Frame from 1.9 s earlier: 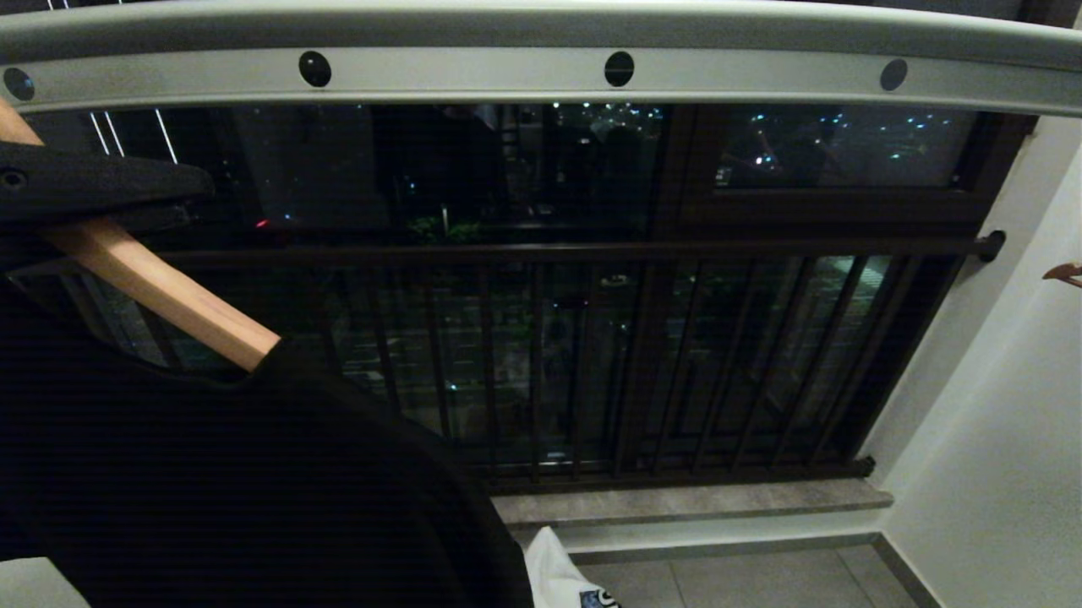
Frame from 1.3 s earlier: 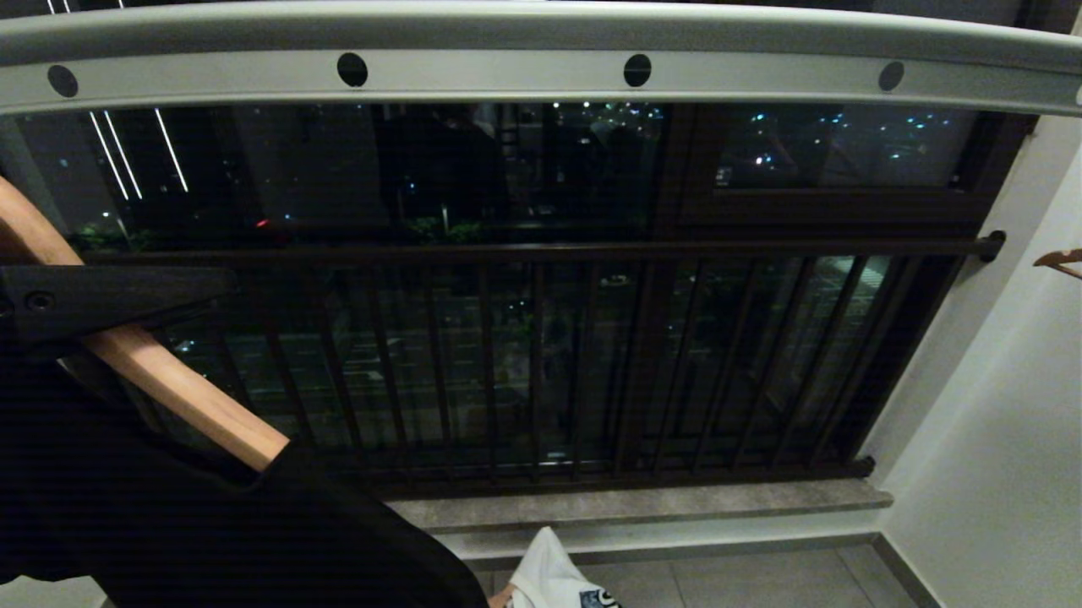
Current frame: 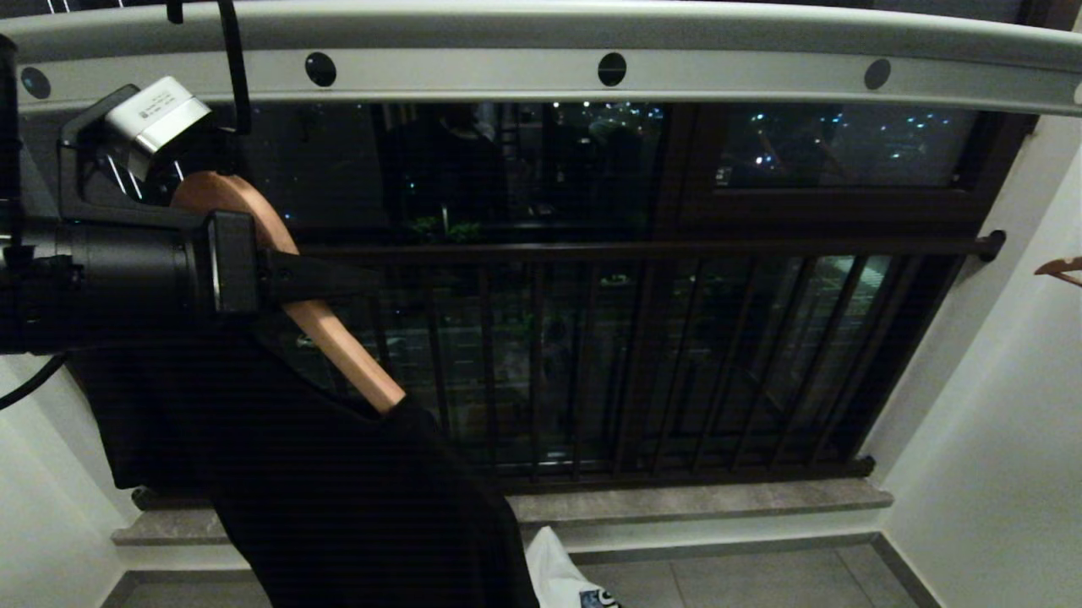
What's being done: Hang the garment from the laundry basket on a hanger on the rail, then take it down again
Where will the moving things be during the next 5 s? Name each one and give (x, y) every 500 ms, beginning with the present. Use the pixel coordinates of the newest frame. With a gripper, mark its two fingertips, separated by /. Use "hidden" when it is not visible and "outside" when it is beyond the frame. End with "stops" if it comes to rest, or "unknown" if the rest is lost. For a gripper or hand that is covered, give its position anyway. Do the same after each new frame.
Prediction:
wooden hanger with black hook: (254, 245) (293, 245) (332, 245) (366, 241) (373, 237) (369, 235) (357, 230) (356, 231) (361, 231) (362, 239) (363, 244)
black T-shirt with moon print: (304, 464) (331, 455) (359, 446) (384, 437) (388, 431) (384, 425) (380, 422) (387, 422) (400, 428) (408, 436) (415, 442)
robot's left gripper: (344, 304)/(368, 294) (395, 293)/(419, 285) (413, 308)/(437, 303) (420, 295)/(444, 290) (426, 294)/(450, 291) (419, 287)/(442, 284) (413, 284)/(434, 280) (411, 283)/(430, 279) (423, 283)/(438, 279) (423, 294)/(437, 292) (426, 295)/(438, 293)

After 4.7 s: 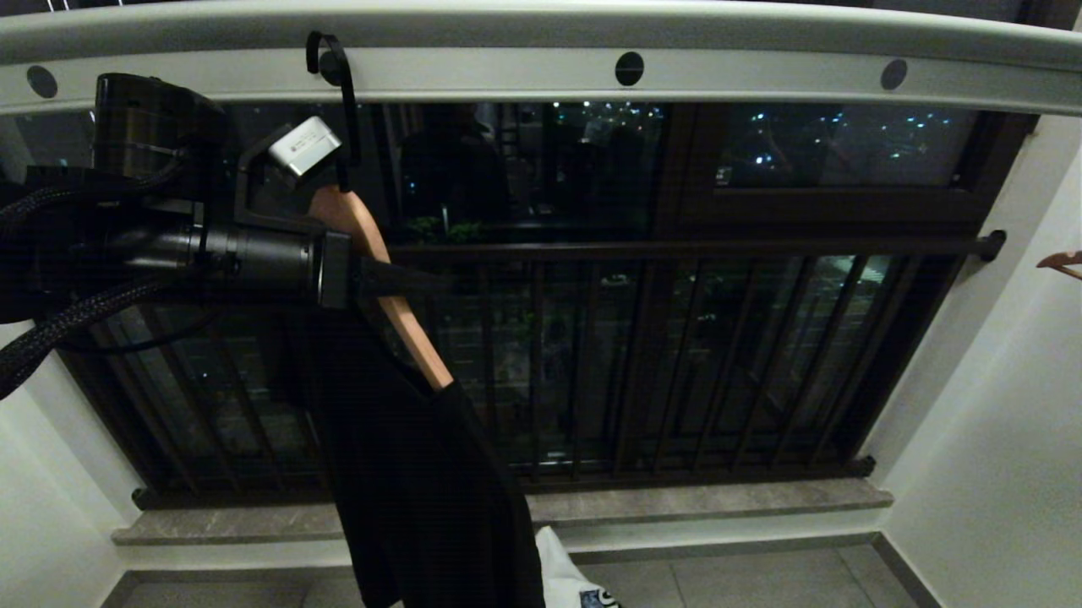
wooden hanger with black hook: (362, 241) (363, 246) (366, 247) (374, 243) (377, 243) (377, 235) (386, 228) (393, 226) stops
black T-shirt with moon print: (411, 439) (417, 443) (421, 444) (425, 439) (427, 439) (426, 432) (431, 423) (437, 417) stops
robot's left gripper: (422, 295)/(436, 293) (428, 295)/(439, 294) (425, 296)/(432, 294) (433, 290)/(440, 289) (437, 291)/(442, 295) (436, 281)/(441, 287) (442, 272)/(448, 278) (448, 269)/(454, 274) stops

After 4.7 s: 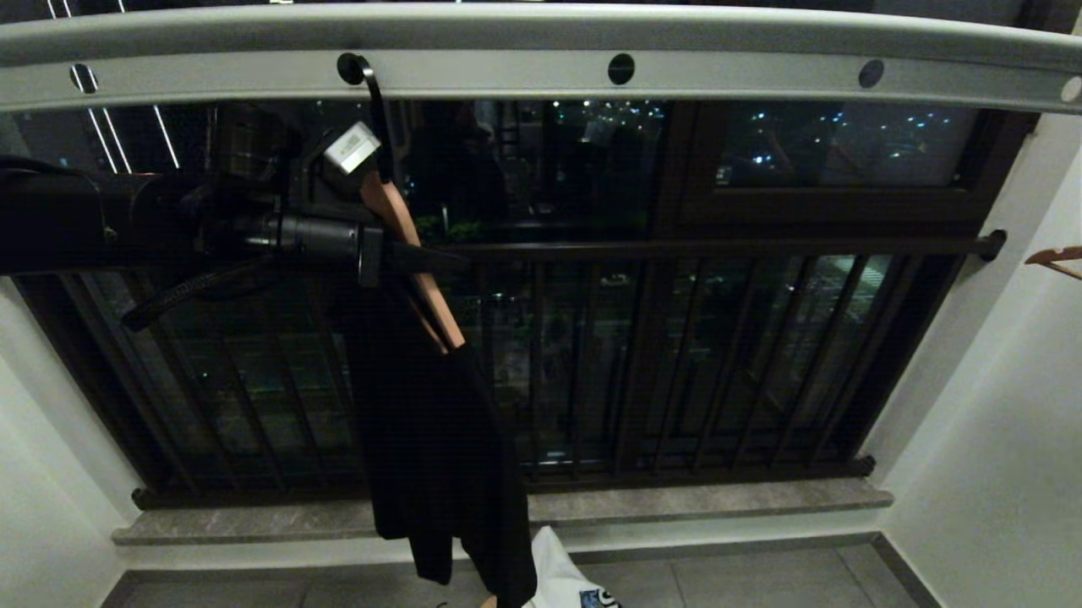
wooden hanger with black hook: (397, 221) (396, 234) (396, 241) (393, 247) (384, 251) (374, 256) (366, 265) (345, 273) (343, 277) (357, 265) (360, 256)
black T-shirt with moon print: (436, 412) (439, 418) (432, 425) (425, 432) (421, 442) (418, 452) (397, 459) (369, 463) (376, 463) (371, 455) (374, 450)
robot's left gripper: (450, 263)/(457, 268) (447, 277)/(453, 281) (446, 292)/(452, 297) (445, 295)/(451, 300) (440, 289)/(452, 300) (418, 293)/(432, 307) (374, 298)/(386, 314) (324, 308)/(332, 327) (276, 317)/(281, 343) (219, 336)/(214, 353) (55, 400)/(52, 403)

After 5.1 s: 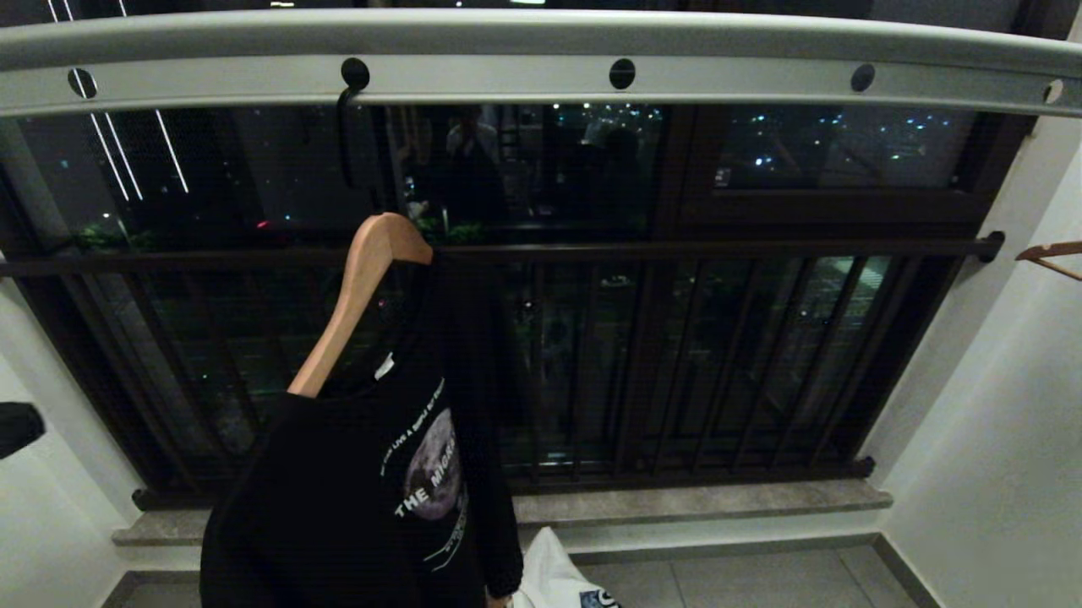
wooden hanger with black hook: (360, 255) (351, 260) (341, 269) (336, 278) (356, 268) (371, 259) (360, 260) (338, 255) (328, 238) (339, 200) (344, 144)
black T-shirt with moon print: (375, 449) (369, 452) (359, 459) (360, 464) (371, 457) (380, 451) (384, 450) (353, 449) (340, 442) (354, 427) (348, 406)
robot's left gripper: (17, 417)/(13, 421) outside outside outside outside stops

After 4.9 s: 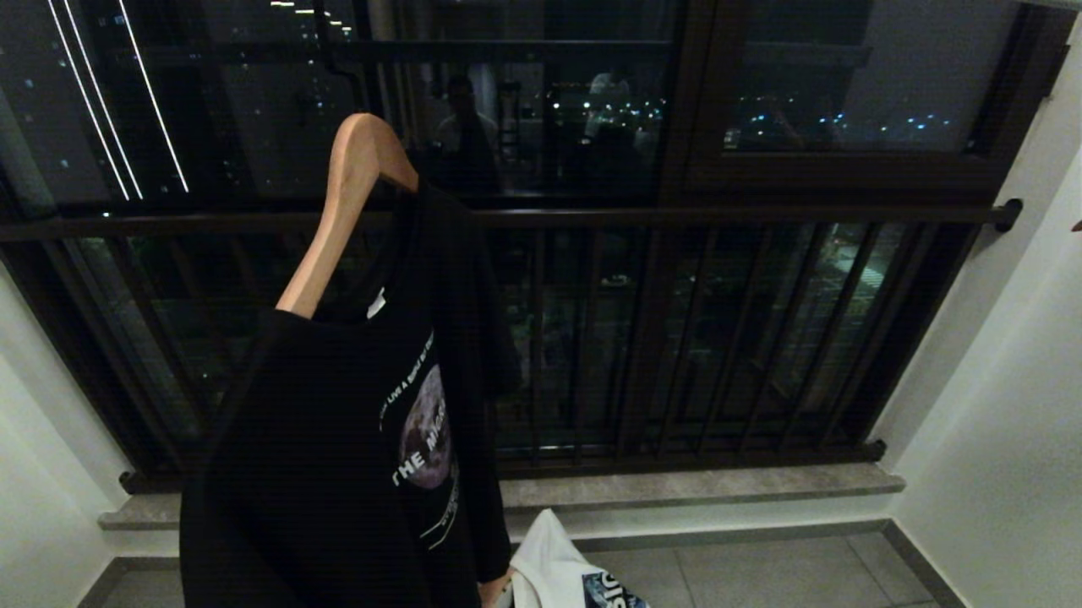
wooden hanger with black hook: (347, 159) (338, 104) (292, 42) hidden hidden hidden hidden hidden hidden hidden hidden
black T-shirt with moon print: (352, 414) (338, 386) (280, 344) (240, 303) (233, 284) (236, 266) (251, 247) (247, 238) (231, 258) (232, 275) (231, 279)

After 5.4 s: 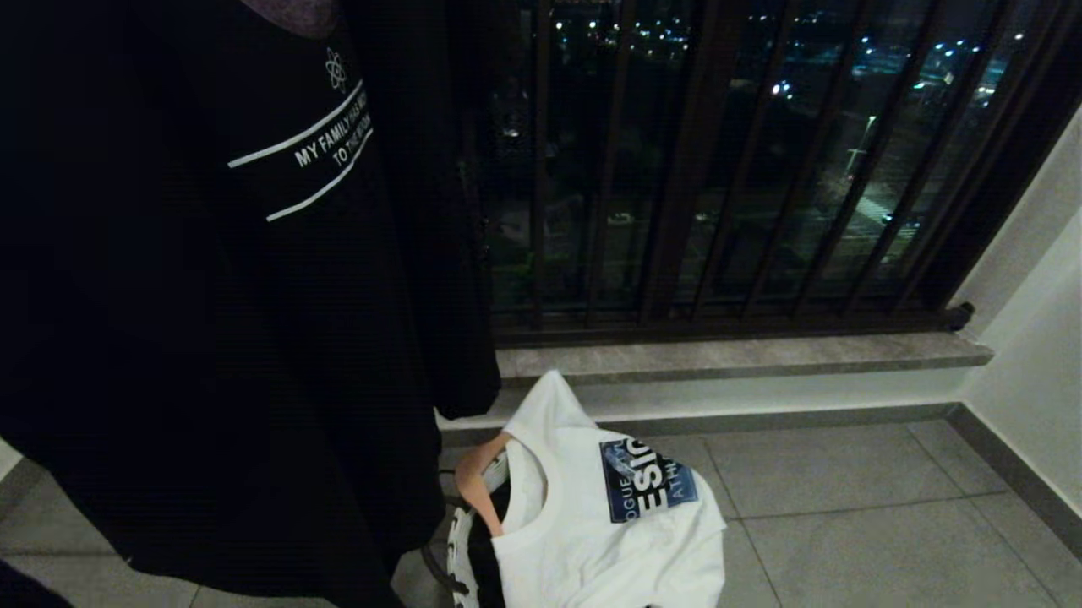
black T-shirt with moon print: (228, 279) (219, 288) (208, 296) (189, 297) (194, 301) (206, 301) (206, 301) (201, 301) (180, 303) stops
robot's right gripper: outside outside outside outside outside outside outside outside (1048, 489)/(1050, 488) (827, 408)/(828, 407) (664, 405)/(666, 404)

